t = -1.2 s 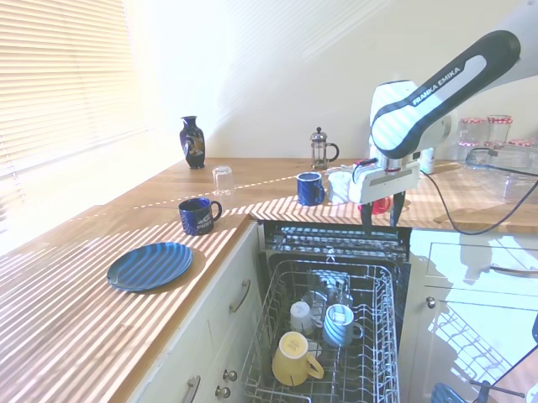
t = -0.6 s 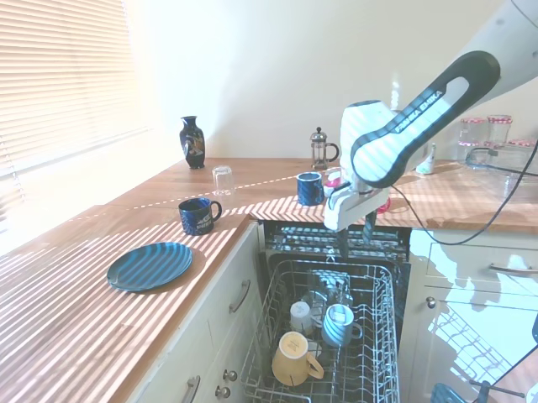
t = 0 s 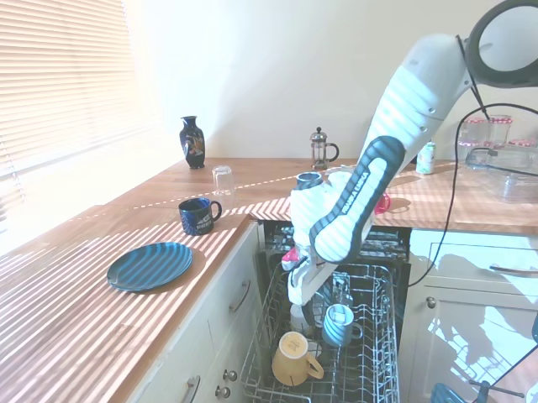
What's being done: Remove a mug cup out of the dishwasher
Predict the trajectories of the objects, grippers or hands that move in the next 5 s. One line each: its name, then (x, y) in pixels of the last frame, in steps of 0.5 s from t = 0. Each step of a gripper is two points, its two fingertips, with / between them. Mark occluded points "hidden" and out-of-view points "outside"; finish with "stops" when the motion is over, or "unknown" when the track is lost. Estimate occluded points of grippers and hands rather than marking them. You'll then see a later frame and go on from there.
yellow mug: (295, 360) (295, 360) (295, 360) (295, 360) (294, 360) (292, 360) (289, 346) (286, 323) (282, 301) (283, 238) (284, 183)
gripper: (327, 303)/(312, 322) (321, 337)/(311, 360) (320, 355)/(313, 380) (319, 358)/(313, 383) (311, 362)/(306, 385) (310, 368)/(307, 378) (309, 372)/(309, 375) (304, 360)/(303, 362) (299, 307)/(298, 309) (300, 248)/(299, 249) (300, 193)/(299, 194)

